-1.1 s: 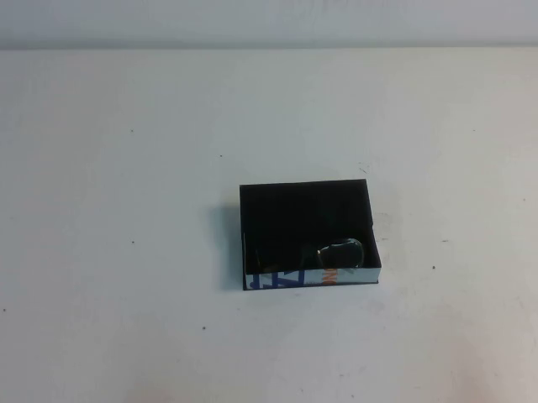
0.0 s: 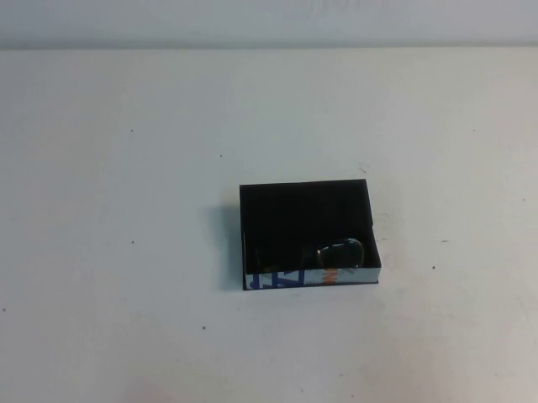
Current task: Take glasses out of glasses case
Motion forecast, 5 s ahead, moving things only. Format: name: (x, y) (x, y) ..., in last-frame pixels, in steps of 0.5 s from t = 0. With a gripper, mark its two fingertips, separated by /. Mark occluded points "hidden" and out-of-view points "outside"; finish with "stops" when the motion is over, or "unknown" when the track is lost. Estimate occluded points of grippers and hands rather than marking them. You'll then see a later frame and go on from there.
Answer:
black-framed glasses: (309, 256) (309, 256) (311, 263) (312, 266) (312, 266) (312, 266) (314, 250) (356, 208) (478, 267) (476, 278) (465, 282)
open black glasses case: (308, 234) (308, 234) (310, 242) (311, 245) (311, 245) (311, 245) (310, 243) (307, 235) stops
robot's right gripper: outside (529, 240)/(529, 240) (400, 242)/(400, 220) (320, 250)/(316, 224) (314, 258)/(312, 238) (310, 266)/(308, 246) (308, 268)/(307, 256) (339, 171)/(342, 166) (486, 284)/(492, 284) (471, 279)/(480, 279) (478, 241)/(503, 241)

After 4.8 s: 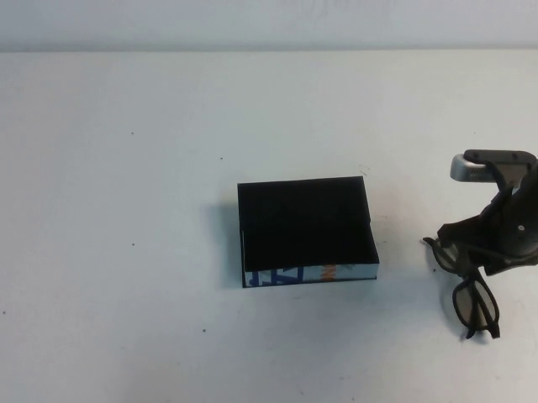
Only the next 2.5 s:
robot's right gripper: (462, 279)/(485, 279) outside outside outside outside outside

